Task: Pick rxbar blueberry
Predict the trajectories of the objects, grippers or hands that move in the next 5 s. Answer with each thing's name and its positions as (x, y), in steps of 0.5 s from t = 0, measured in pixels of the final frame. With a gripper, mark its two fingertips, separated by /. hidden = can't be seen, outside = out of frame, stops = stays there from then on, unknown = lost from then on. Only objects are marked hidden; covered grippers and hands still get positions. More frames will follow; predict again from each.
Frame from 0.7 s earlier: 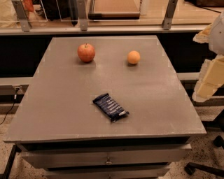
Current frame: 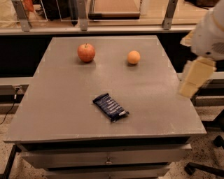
robot gripper: (182, 97)/(182, 42) (157, 96)/(164, 48) (132, 95)/(146, 54) (114, 94)/(133, 57) (105, 92)/(128, 57) (99, 98)/(126, 65) (95, 102)/(125, 69) (93, 109)/(123, 78) (92, 116)/(122, 84) (95, 119)/(121, 89) (100, 115)/(119, 93)

